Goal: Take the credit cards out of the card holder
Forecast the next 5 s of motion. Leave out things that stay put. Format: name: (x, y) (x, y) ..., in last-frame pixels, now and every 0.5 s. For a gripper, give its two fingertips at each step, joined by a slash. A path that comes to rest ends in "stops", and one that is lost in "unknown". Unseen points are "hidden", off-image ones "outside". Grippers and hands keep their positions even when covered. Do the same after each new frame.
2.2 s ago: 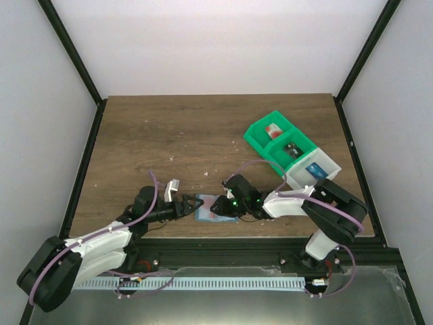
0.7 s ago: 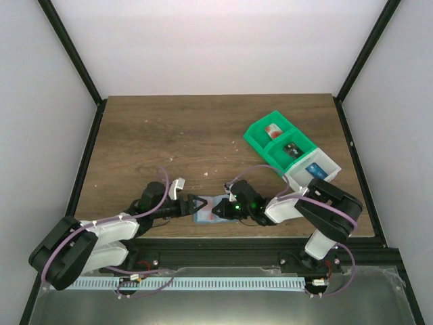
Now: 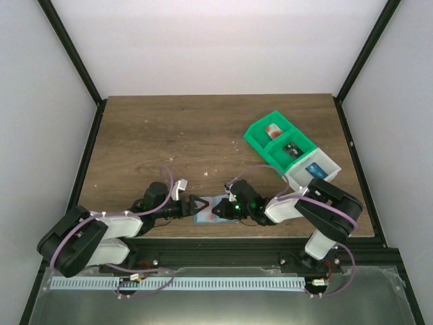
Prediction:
robot's left gripper: (197, 205)/(209, 202) (198, 205)/(209, 202) (202, 206)/(213, 202) (206, 204)/(216, 200) (200, 201)/(211, 196) (199, 204)/(210, 198) (197, 205)/(209, 199) (197, 206)/(210, 200) (198, 206)/(210, 200) (203, 202)/(215, 196) (206, 203)/(217, 196)

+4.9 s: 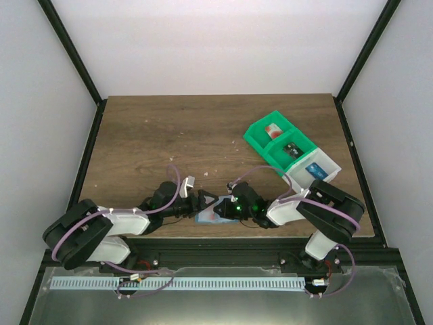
robot's left gripper: (207, 203)/(218, 196) (199, 202)/(213, 196) (198, 205)/(213, 199) (201, 205)/(215, 199) (205, 203)/(217, 196) (210, 201)/(221, 194) (222, 197)/(234, 192) (211, 196)/(223, 191) (206, 197)/(206, 197) (201, 205)/(201, 205) (199, 208)/(199, 208)
robot's right gripper: (214, 209)/(214, 209) (214, 209)/(214, 209) (214, 209)/(214, 209) (214, 209)/(214, 209) (215, 210)/(216, 210) (221, 206)/(223, 207) (236, 198)/(238, 198) (232, 201)/(235, 201) (216, 205)/(219, 205) (210, 208)/(213, 208) (212, 209)/(216, 209)

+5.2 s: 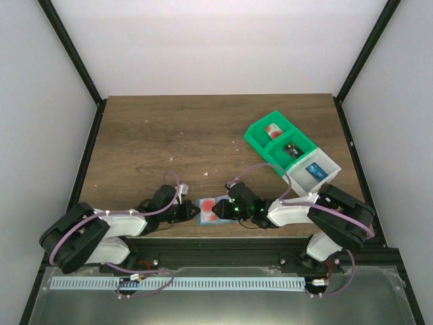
red and white credit card: (208, 210) (208, 210) (210, 210) (213, 210) (218, 208) (224, 206) (223, 199) (217, 194) (213, 198) (222, 204) (224, 215)
robot's left gripper: (200, 208)/(200, 208) (200, 208)/(200, 208) (200, 208)/(200, 208) (200, 208)/(200, 208) (201, 208)/(201, 208) (201, 208)/(201, 208) (199, 202)/(208, 199) (207, 200)/(210, 197) (209, 201)/(209, 201) (218, 206)/(218, 206) (219, 220)/(219, 220)
robot's right gripper: (212, 209)/(216, 209) (212, 210)/(214, 210) (215, 210)/(215, 210) (219, 211)/(219, 211) (222, 208)/(222, 208) (229, 205)/(229, 205) (231, 197)/(231, 197) (223, 195)/(223, 195) (220, 198)/(221, 198) (228, 184)/(233, 180) (229, 205)/(233, 199)

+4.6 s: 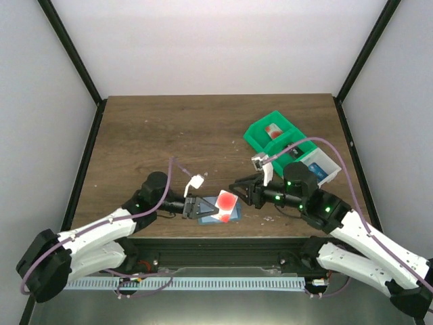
red and white credit card: (225, 206) (224, 218) (225, 217) (227, 188) (252, 155) (269, 136) (271, 133) hidden hidden hidden (274, 131)
robot's left gripper: (219, 209)/(219, 209) (219, 220)/(219, 220) (218, 216)/(219, 222) (195, 182)/(208, 188) (178, 173)/(195, 182) (178, 173)/(195, 184) (178, 174)/(194, 186) (179, 175)/(194, 187) (180, 175)/(195, 189) stops
robot's right gripper: (229, 186)/(235, 181) (228, 207)/(232, 201) (227, 207)/(227, 207) (232, 183)/(232, 183) (264, 142)/(264, 142) (280, 131)/(280, 131) (283, 127)/(283, 127) (283, 123)/(283, 123) (280, 124)/(280, 124) (281, 120)/(283, 127) (281, 108)/(286, 119)

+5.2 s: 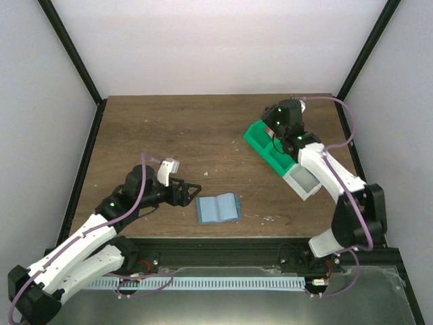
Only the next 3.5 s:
blue card holder: (219, 209) (219, 209) (221, 208) (221, 203) (216, 198) (212, 198) stops
robot's left gripper: (183, 179)/(200, 186) (190, 205)/(199, 204) (201, 212)/(204, 211) (208, 205)/(208, 205) (196, 199)/(201, 198) (173, 169)/(192, 168) (142, 156)/(161, 160) (151, 164)/(169, 168)
robot's right gripper: (267, 107)/(276, 116) (235, 182)/(245, 184) (232, 210)/(240, 211) (231, 213)/(235, 213) (230, 211)/(235, 212) (231, 185)/(249, 185) (255, 165)/(274, 165) (257, 167)/(276, 167)

